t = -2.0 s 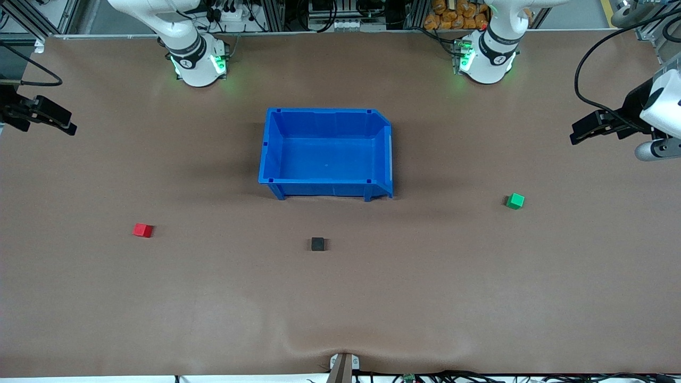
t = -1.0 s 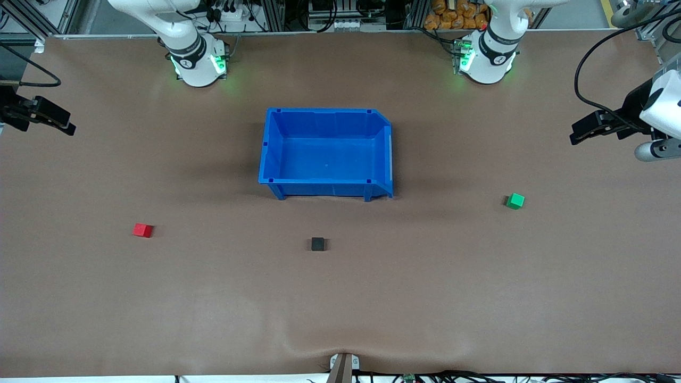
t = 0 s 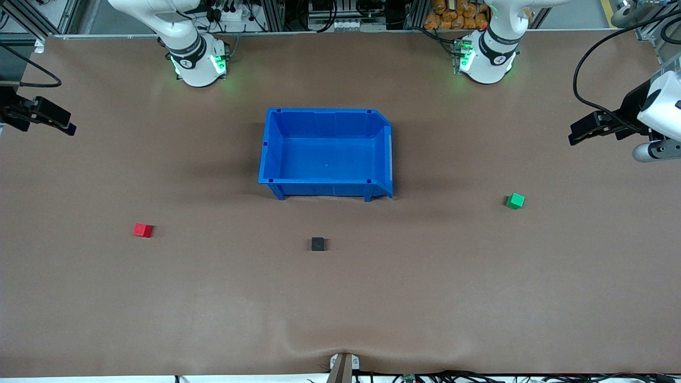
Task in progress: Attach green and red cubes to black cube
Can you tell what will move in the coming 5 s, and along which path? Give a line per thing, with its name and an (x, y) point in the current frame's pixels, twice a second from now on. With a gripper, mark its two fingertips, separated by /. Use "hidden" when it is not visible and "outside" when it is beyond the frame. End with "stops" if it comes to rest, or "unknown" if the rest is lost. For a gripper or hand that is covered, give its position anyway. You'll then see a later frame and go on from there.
robot's left gripper: (575, 144)/(619, 138) (574, 145)/(617, 140) (573, 145)/(617, 140) (571, 148)/(614, 142) (564, 156)/(605, 151) (553, 158)/(594, 153) (542, 167)/(580, 164) (529, 180)/(564, 178) (516, 193)/(548, 194) (507, 199)/(538, 201) (505, 205)/(536, 209)
robot's right gripper: (31, 128)/(73, 132) (31, 129)/(73, 133) (32, 132)/(74, 136) (33, 132)/(74, 136) (38, 136)/(79, 140) (41, 138)/(81, 142) (44, 142)/(85, 146) (49, 153)/(89, 157) (56, 159)/(95, 163) (57, 166)/(95, 170) (61, 176)/(98, 181)

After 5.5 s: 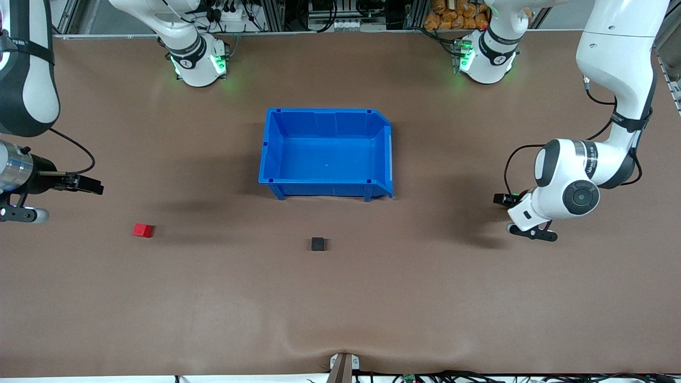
green cube: hidden hidden hidden hidden hidden (522, 216) (524, 222) (511, 226) (491, 229) (462, 228) (423, 228)
robot's left gripper: (499, 203)/(528, 208) (500, 201)/(527, 210) (502, 201)/(524, 209) (505, 204)/(519, 209) (507, 207)/(519, 212) (516, 219)/(529, 223) (522, 230)/(535, 232) (513, 235)/(525, 234) (493, 239)/(505, 235) (464, 236)/(473, 229) (426, 236)/(433, 226)
robot's right gripper: (64, 186)/(101, 190) (69, 192)/(104, 196) (75, 198)/(109, 201) (81, 203)/(115, 207) (85, 208)/(118, 212) (89, 213)/(122, 217) (95, 217)/(127, 221) (96, 222)/(127, 225) (98, 225)/(129, 228) (101, 227)/(131, 230) (102, 230)/(132, 234)

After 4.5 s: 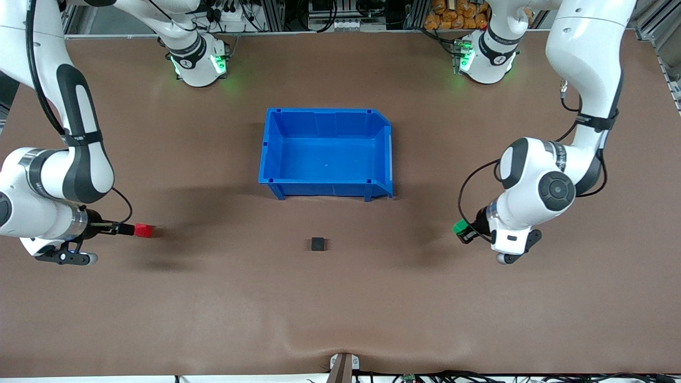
green cube: (461, 228) (421, 228) (392, 230) (366, 234) (353, 240) (344, 242) (339, 243) (333, 244) stops
red cube: (143, 230) (143, 230) (143, 230) (143, 230) (143, 230) (143, 230) (143, 230) (144, 230) (151, 231) (157, 229) (169, 229)
robot's left gripper: (462, 236)/(471, 229) (424, 236)/(431, 226) (391, 238)/(396, 227) (369, 238)/(373, 227) (355, 243)/(358, 232) (348, 246)/(349, 235) (342, 247)/(342, 236) (337, 248)/(337, 236) (334, 250)/(333, 238) (332, 251)/(331, 234) (347, 254)/(351, 223)
robot's right gripper: (101, 227)/(131, 231) (103, 230)/(132, 234) (109, 231)/(138, 235) (116, 229)/(144, 233) (119, 229)/(147, 232) (126, 228)/(149, 231) (134, 228)/(149, 230) (138, 228)/(149, 231) (148, 228)/(158, 232) (152, 227)/(162, 232) (165, 225)/(174, 232)

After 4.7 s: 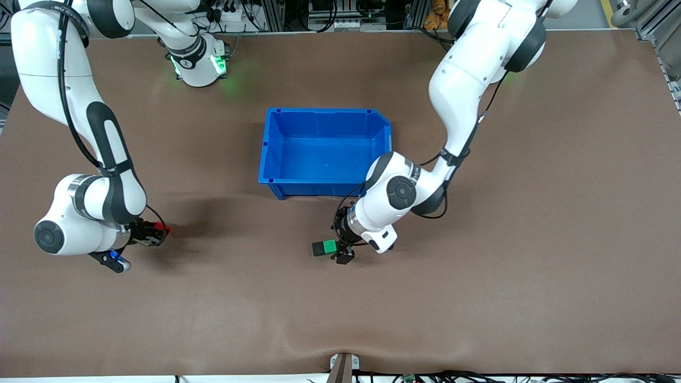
red cube: (161, 229) (176, 230) (189, 230) (203, 230) (215, 231) (226, 233) (237, 235) (249, 236) (260, 238) (272, 240) (287, 243)
robot's left gripper: (333, 253)/(333, 226) (364, 252)/(372, 219) (406, 230)/(426, 203) (444, 213)/(473, 193) (478, 203)/(512, 188) (531, 184)/(570, 174) (533, 167)/(573, 158) (537, 166)/(579, 158) (559, 145)/(603, 135) stops
robot's right gripper: (157, 225)/(166, 231) (172, 225)/(181, 232) (188, 224)/(195, 233) (201, 225)/(207, 235) (214, 224)/(219, 235) (227, 227)/(231, 238) (237, 229)/(239, 241) (252, 231)/(253, 243) (261, 232)/(261, 244) (274, 232)/(273, 245) (291, 237)/(289, 249)

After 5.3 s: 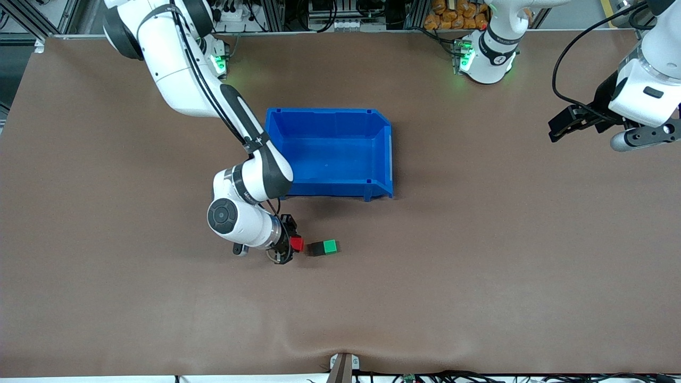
robot's right gripper: (298, 238)/(297, 250) (303, 240)/(301, 253) (305, 241)/(304, 253) (308, 241)/(307, 253) (310, 235)/(308, 255) (309, 232)/(306, 260) (307, 233)/(303, 262) (306, 235)/(302, 265) (302, 234)/(298, 263) (293, 231)/(291, 261) (278, 229)/(278, 260)

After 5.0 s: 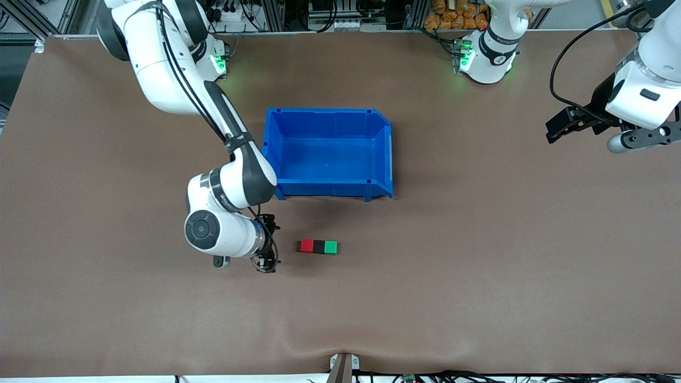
robot's right gripper: (277, 229)/(277, 260) (257, 226)/(261, 257) (245, 225)/(252, 256) (222, 222)/(234, 253) (190, 221)/(206, 250) (168, 222)/(188, 249) (140, 220)/(163, 245) (122, 214)/(147, 237) (105, 211)/(135, 230) (73, 203)/(106, 217) (57, 194)/(92, 206)

